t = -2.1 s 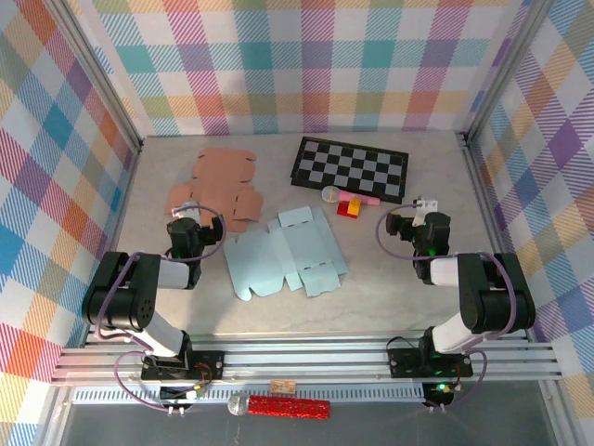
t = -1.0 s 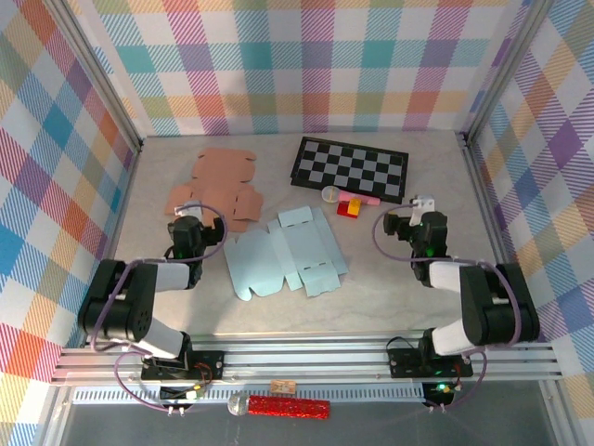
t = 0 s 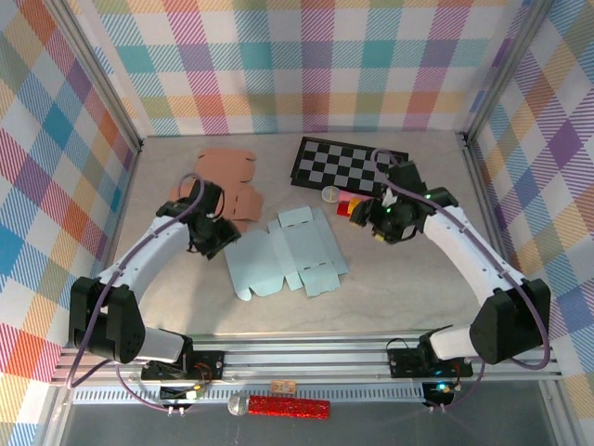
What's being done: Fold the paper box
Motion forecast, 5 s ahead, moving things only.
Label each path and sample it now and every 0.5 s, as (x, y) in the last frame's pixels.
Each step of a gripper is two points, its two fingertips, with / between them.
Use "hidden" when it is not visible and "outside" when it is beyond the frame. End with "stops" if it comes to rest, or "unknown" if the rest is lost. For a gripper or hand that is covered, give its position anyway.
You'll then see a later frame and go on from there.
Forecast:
light blue paper box: (286, 254) (286, 254) (286, 254) (287, 254) (289, 253) (292, 252) (294, 250) (296, 247) (268, 201) (273, 177) (274, 172)
robot's left gripper: (220, 249)/(234, 239) (220, 267)/(234, 254) (226, 271)/(240, 259) (230, 269)/(242, 256) (234, 255)/(241, 245) (240, 250)/(245, 244) (245, 246)/(251, 239) (252, 234)/(252, 234) (247, 172)/(247, 172) (251, 139)/(251, 139) (255, 131)/(255, 131)
robot's right gripper: (355, 221)/(373, 232) (309, 247)/(324, 256) (297, 246)/(311, 254) (298, 250)/(311, 258) (299, 252)/(312, 260) (299, 252)/(312, 259) (300, 252)/(312, 259) (299, 248)/(311, 255) (319, 184)/(335, 200) (309, 193)/(323, 204) (292, 208)/(313, 203)

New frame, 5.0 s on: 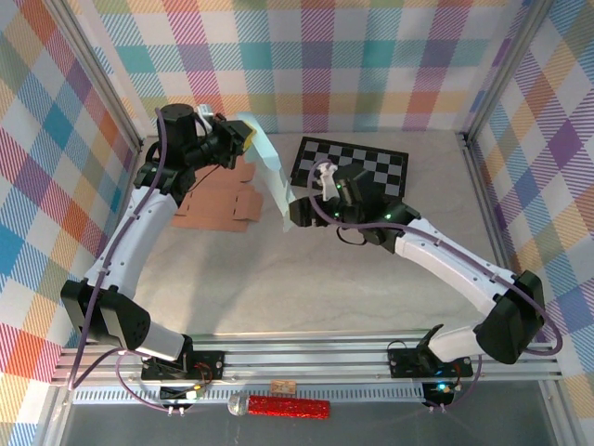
light blue paper box: (274, 172) (279, 175) (272, 181) (299, 157) (324, 148) (337, 148) (341, 149) (345, 156) (308, 168) (291, 189) (287, 199)
robot's left gripper: (255, 131)/(255, 131) (259, 134)/(259, 134) (259, 133)/(259, 133) (248, 135)/(255, 110) (278, 196)/(283, 173) (295, 192)/(296, 167) (303, 192)/(303, 171) (308, 179)/(308, 179) (287, 146)/(288, 145) (285, 170)/(285, 171) (287, 177)/(288, 177)
robot's right gripper: (291, 208)/(312, 203) (269, 182)/(292, 169) (284, 167)/(285, 166) (314, 148)/(315, 148) (358, 136)/(358, 136) (370, 142)/(370, 143) (374, 143)/(374, 144) (374, 153)/(374, 154) (385, 173)/(396, 195) (338, 120)/(355, 145) (319, 126)/(327, 150)

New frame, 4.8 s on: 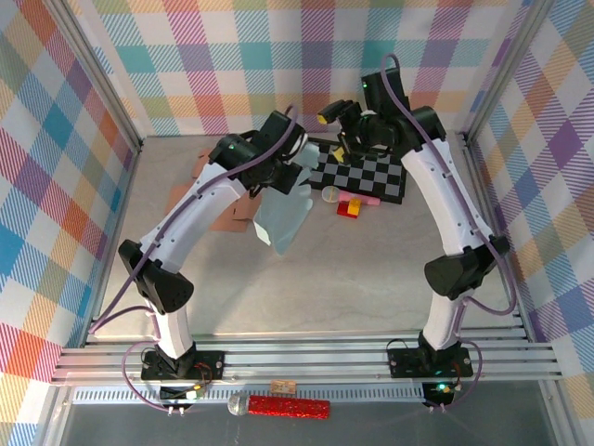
light blue paper box: (287, 198) (288, 200) (290, 199) (292, 199) (296, 199) (302, 199) (305, 197) (308, 202) (309, 209) (306, 205) (306, 201)
robot's left gripper: (282, 173)/(283, 173) (288, 176)/(288, 177) (294, 179)/(294, 179) (295, 181)/(296, 181) (284, 179)/(301, 198) (268, 198)/(292, 218) (271, 203)/(273, 204) (282, 198)/(282, 198) stops
robot's right gripper: (321, 122)/(333, 149) (317, 137)/(324, 158) (315, 148)/(321, 166) (315, 161)/(319, 170) (317, 165)/(318, 166) (326, 163)/(326, 164) (329, 161)/(329, 163) (320, 151)/(331, 172) (319, 169)/(329, 186) (330, 176)/(337, 194) (319, 170)/(325, 186)

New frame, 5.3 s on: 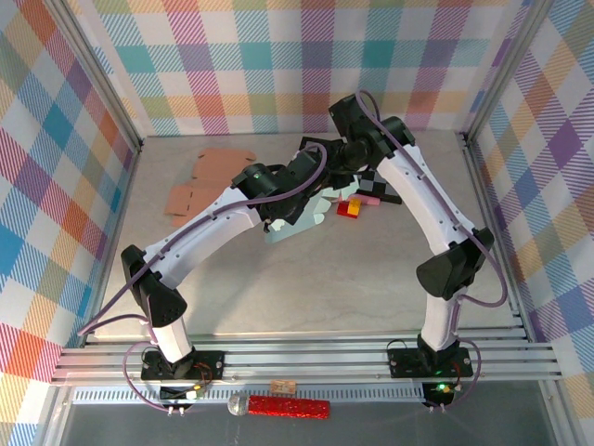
light blue paper box: (307, 202) (305, 201) (314, 200) (336, 209) (346, 236) (336, 246) stops
robot's left gripper: (281, 197)/(281, 197) (281, 196)/(282, 197) (269, 176)/(301, 191) (239, 171)/(264, 165) (259, 193)/(278, 187) (266, 221)/(285, 216) (285, 224)/(302, 219) (300, 231)/(314, 228) (283, 232)/(301, 228) (260, 246)/(273, 243) (268, 266)/(276, 266)
robot's right gripper: (313, 173)/(316, 182) (312, 173)/(314, 177) (317, 166)/(317, 167) (348, 182)/(348, 183) (338, 207)/(339, 207) (327, 213)/(328, 214) (324, 212)/(324, 212) (323, 212)/(323, 213) (319, 219)/(319, 220) (312, 221)/(313, 221) (313, 224)/(313, 224)

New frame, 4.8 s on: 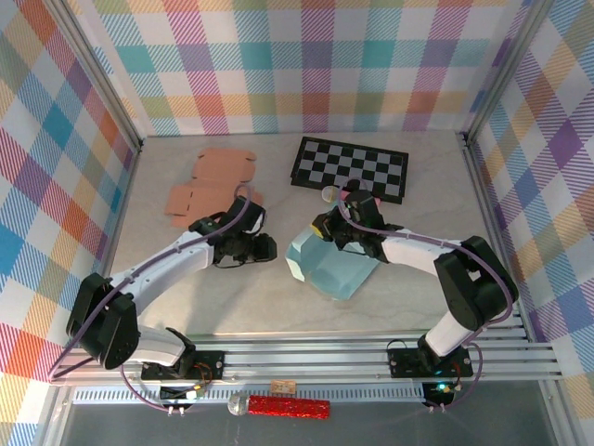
light blue paper box: (332, 252) (329, 242) (328, 241) (326, 239) stops
robot's left gripper: (264, 254)/(272, 253) (276, 269)/(284, 271) (276, 264)/(285, 267) (281, 258)/(290, 261) (283, 254)/(292, 256) (284, 250)/(293, 252) (283, 250)/(292, 251) (285, 249)/(294, 249) (288, 246)/(291, 246) (287, 245)/(288, 245) (284, 243)/(285, 243)
robot's right gripper: (312, 224)/(312, 225) (311, 220)/(311, 220) (309, 223)/(309, 223) (305, 217)/(305, 217) (303, 216)/(303, 216) (302, 214)/(302, 215) (300, 215)/(300, 215) (300, 215)/(300, 215) (301, 213)/(301, 213) (301, 212)/(301, 212) (302, 193)/(309, 217)

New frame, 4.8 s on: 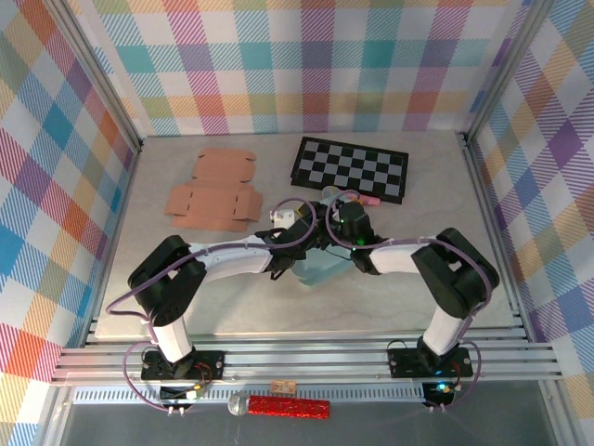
light blue paper box: (324, 240) (319, 237) (314, 234) (314, 224) (317, 211) stops
robot's left gripper: (286, 242)/(287, 242) (280, 232)/(280, 232) (274, 226)/(274, 226) (272, 220)/(273, 220) (280, 212)/(281, 212) stops
robot's right gripper: (297, 209)/(301, 225) (323, 166)/(334, 191) (317, 164)/(333, 181) (347, 139)/(361, 154) (352, 150)/(356, 157) (348, 163)/(349, 167) (338, 172)/(341, 175) (361, 150)/(367, 152) (349, 163)/(352, 167) (336, 171)/(340, 173) (324, 180)/(331, 178)

